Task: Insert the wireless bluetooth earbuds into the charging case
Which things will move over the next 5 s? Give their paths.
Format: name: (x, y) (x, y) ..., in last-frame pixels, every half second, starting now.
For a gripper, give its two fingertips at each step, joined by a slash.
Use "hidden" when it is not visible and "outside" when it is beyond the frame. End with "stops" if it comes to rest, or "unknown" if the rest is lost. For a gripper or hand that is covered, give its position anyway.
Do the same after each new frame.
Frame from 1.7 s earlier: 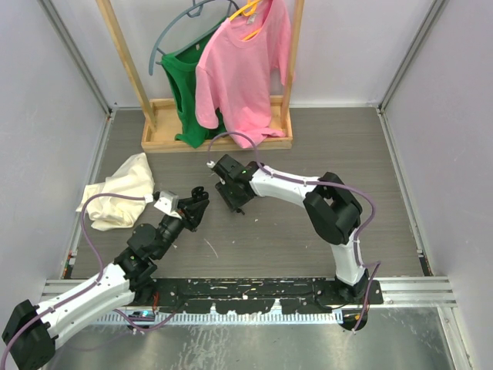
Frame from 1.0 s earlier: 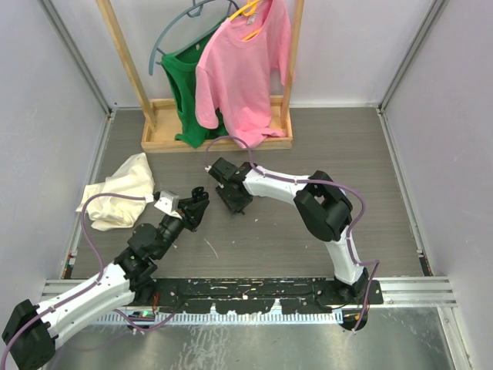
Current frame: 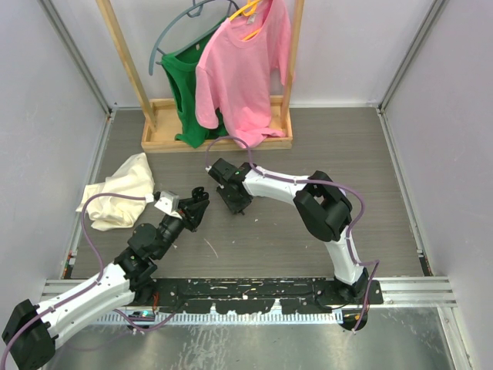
black charging case: (199, 193) (201, 195) (208, 200) (216, 207) (218, 212) (220, 215) (220, 215) (219, 214) (217, 212) (216, 209) (215, 208)
robot's left gripper: (202, 196)/(207, 199) (203, 197)/(208, 200) (211, 202)/(216, 206) (219, 209)/(222, 214) (221, 214)/(225, 220) (223, 217)/(226, 224) (223, 217)/(226, 223) (222, 216)/(225, 222) (221, 215)/(224, 221) (219, 211)/(222, 217) (218, 210)/(221, 216)
robot's right gripper: (236, 212)/(242, 209) (243, 214)/(247, 211) (242, 205)/(246, 202) (235, 203)/(240, 200) (225, 212)/(230, 209) (217, 216)/(221, 212) (214, 217)/(218, 213) (212, 220)/(218, 215) (212, 225)/(226, 212) (241, 196)/(259, 187) (281, 196)/(302, 195)

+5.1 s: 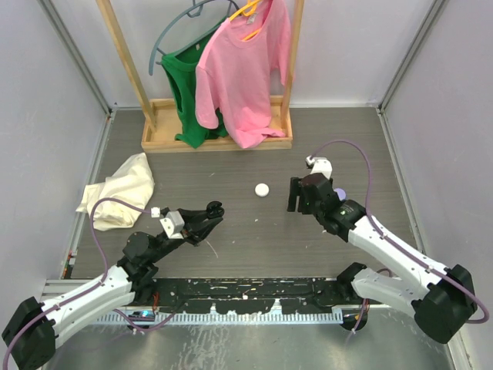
black earbud: hidden hidden hidden hidden (345, 207) (341, 208) (331, 209) (311, 211) (293, 214) (288, 215) (291, 223)
robot's right gripper: (290, 200)/(312, 200) (327, 211)/(347, 221) (330, 210)/(348, 221) (326, 202)/(343, 211) (332, 191)/(350, 199) (335, 199)/(348, 206) (330, 205)/(336, 208) (309, 208)/(312, 209) (288, 212)/(293, 214) (286, 205)/(291, 207) (292, 213)/(294, 214)

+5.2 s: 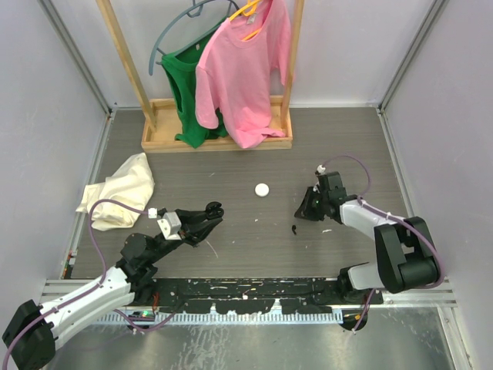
black earbud: (294, 230) (294, 230) (294, 230) (294, 230) (294, 230) (286, 226) (275, 220) hidden hidden hidden hidden
robot's right gripper: (296, 215)/(298, 215) (297, 215)/(303, 217) (292, 221)/(301, 222) (292, 227)/(300, 226) (292, 229)/(299, 228) (290, 229)/(294, 228) (267, 213)/(271, 212) (251, 204)/(255, 202) (234, 205)/(237, 202) (220, 209)/(222, 206) (218, 213)/(220, 209)

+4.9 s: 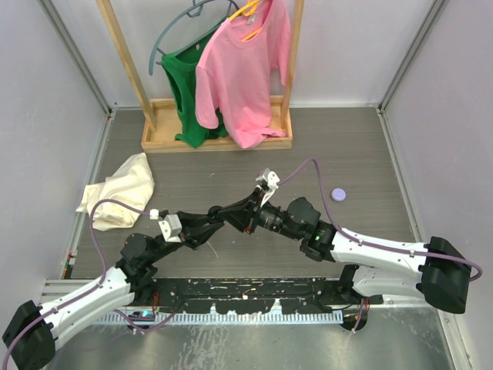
black charging case: (216, 214) (216, 214) (216, 214) (216, 214) (216, 214) (216, 214) (217, 215) (218, 217) (221, 221) (223, 223) (225, 224)
robot's left gripper: (220, 215)/(223, 221) (220, 215)/(223, 221) (220, 215)/(223, 221) (221, 216)/(224, 222) (220, 215)/(223, 221) (219, 215)/(222, 221) (220, 215)/(223, 221) (221, 218)/(224, 224) (226, 224)/(228, 231) stops
robot's right gripper: (219, 213)/(221, 210) (219, 214)/(221, 211) (222, 212)/(224, 209) (220, 213)/(222, 210) (219, 214)/(221, 211) (219, 218)/(224, 210) (229, 217)/(237, 206) (222, 225)/(233, 208) (222, 214)/(230, 200) (218, 229)/(222, 219) (222, 228)/(224, 216)

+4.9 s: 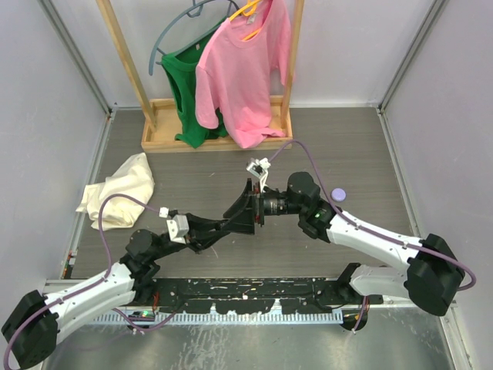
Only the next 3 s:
black charging case: (224, 224) (228, 219) (237, 210) (246, 207) (248, 205) stops
robot's left gripper: (227, 222)/(229, 229) (229, 217)/(232, 223) (237, 210)/(241, 213) (246, 213)/(251, 214) (249, 205)/(257, 204) (222, 209)/(244, 206) (171, 197)/(198, 196)
robot's right gripper: (222, 228)/(223, 216) (231, 211)/(242, 198) (260, 204)/(280, 198) (279, 208)/(301, 205) (281, 208)/(302, 205) (288, 209)/(312, 206) (303, 202)/(331, 202)

